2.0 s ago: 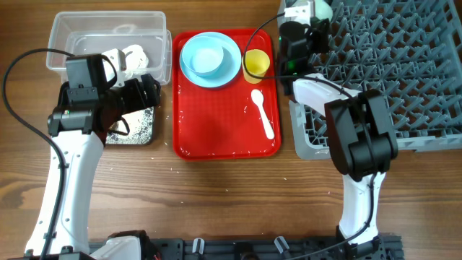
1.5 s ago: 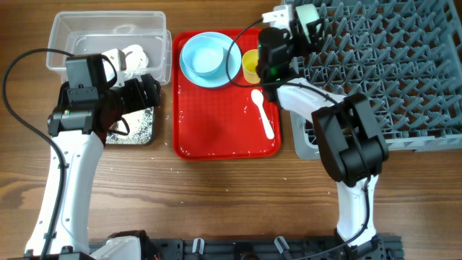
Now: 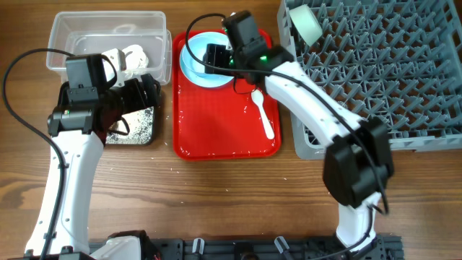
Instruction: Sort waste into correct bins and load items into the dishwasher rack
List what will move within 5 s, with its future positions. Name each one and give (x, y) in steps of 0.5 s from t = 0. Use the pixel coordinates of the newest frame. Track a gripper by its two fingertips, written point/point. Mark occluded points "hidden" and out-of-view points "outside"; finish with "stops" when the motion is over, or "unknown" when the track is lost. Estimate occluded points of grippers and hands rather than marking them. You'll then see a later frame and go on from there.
light blue bowl: (203, 56) (204, 54) (208, 47) (215, 33) (261, 34) (327, 43) (341, 48) (332, 51) (332, 54) (320, 68) (313, 83)
robot's right gripper: (205, 59)/(227, 62) (209, 66)/(224, 69) (218, 66)/(218, 66) (224, 51)/(225, 51) (340, 47)/(340, 47) (360, 38)/(360, 38) (341, 43)/(341, 43) (340, 39)/(340, 39) (337, 44)/(337, 44) (305, 61)/(311, 49) (282, 70)/(302, 44)

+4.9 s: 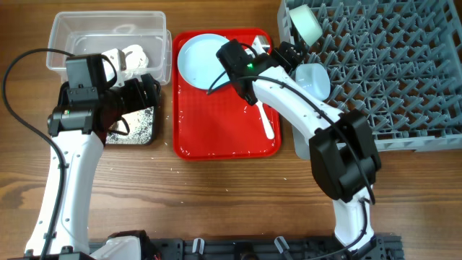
light blue plate: (209, 61) (209, 61) (209, 61) (209, 61) (209, 61) (208, 61) (203, 80) (202, 94) (255, 57) (338, 20) (345, 27)
robot's right gripper: (293, 70)/(305, 49) (219, 47)/(247, 25) (220, 53)/(242, 51) (217, 67)/(231, 69) (211, 87)/(224, 90) (216, 80)/(228, 85) (227, 98)/(231, 99) (233, 104)/(233, 104) (285, 53)/(285, 53) outside (378, 11)/(378, 11)

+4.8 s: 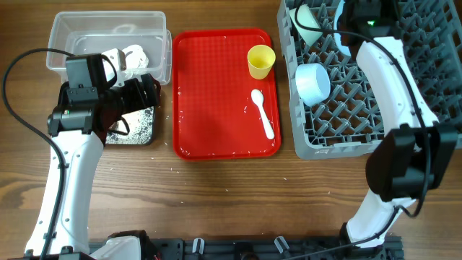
yellow cup: (261, 61) (261, 61) (261, 61) (261, 61) (261, 63) (252, 67) (224, 45) (206, 32) (206, 32) (205, 32) (204, 47)
robot's left gripper: (125, 95)/(158, 86) (125, 95)/(158, 86) (132, 79)/(164, 71) (210, 37)/(239, 37) (234, 59)/(262, 64) (241, 70)/(241, 70) (207, 46)/(207, 46) (206, 42)/(206, 42) (205, 39)/(205, 39) (207, 41)/(207, 41) (208, 45)/(207, 39)
robot's right gripper: (387, 3)/(388, 3) (355, 20)/(393, 14) (361, 15)/(413, 19) (348, 30)/(396, 33) (338, 35)/(384, 37) (318, 34)/(359, 34) (226, 63)/(240, 54) (206, 48)/(216, 33) (208, 41)/(212, 27) (204, 43)/(208, 22) (200, 45)/(202, 27)

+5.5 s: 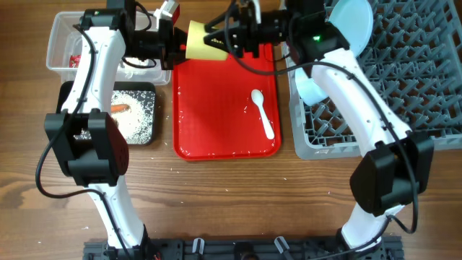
yellow cup: (207, 42) (209, 38) (217, 35) (245, 32) (278, 47) (317, 87) (334, 116) (323, 130) stops
robot's left gripper: (207, 47)/(207, 47) (213, 44)/(213, 44) (215, 45)/(215, 44) (215, 46)/(215, 41) (200, 65)/(210, 58) (176, 69)/(202, 65) (174, 70)/(202, 66) (173, 70)/(203, 66) (161, 65)/(190, 54) (151, 66)/(179, 51) (151, 66)/(179, 51)
robot's right gripper: (206, 41)/(207, 29) (217, 44)/(221, 26) (213, 43)/(216, 29) (232, 35)/(235, 24) (286, 47)/(302, 49) (339, 98)/(367, 101) (322, 107)/(347, 109) (315, 118)/(346, 120) (265, 82)/(286, 75) (255, 96)/(267, 91) (255, 98)/(263, 95)

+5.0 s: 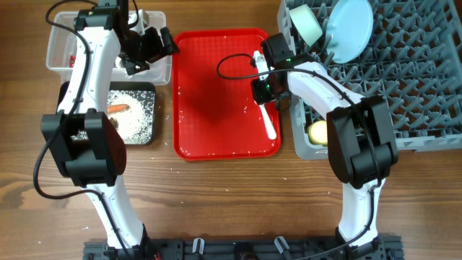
white plastic spoon: (265, 115) (267, 122) (342, 102) (360, 100) (351, 105) stops
robot's left gripper: (151, 66)/(179, 51) (151, 66)/(179, 51) (151, 66)/(179, 51) (151, 66)/(179, 51) (151, 66)/(179, 51) (151, 66)/(179, 51) (151, 66)/(179, 51) (151, 66)/(179, 51) (151, 69)/(179, 54) (88, 29)/(130, 14) (98, 91)/(138, 85)
robot's right gripper: (255, 98)/(263, 95) (259, 107)/(260, 107) (370, 45)/(372, 46) (384, 73)/(390, 80) (366, 66)/(400, 86) (400, 115)/(447, 131) (325, 130)/(360, 127) (328, 131)/(351, 133) (335, 128)/(344, 136) (354, 124)/(327, 139) (355, 124)/(326, 139)

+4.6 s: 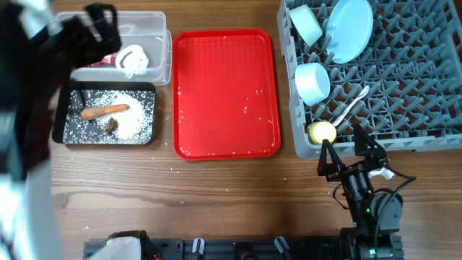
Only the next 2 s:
robot's left gripper: (62, 24)/(111, 9) (107, 104)/(146, 102) (120, 134)/(156, 133) (122, 139)/(157, 136) (122, 139)/(157, 136)

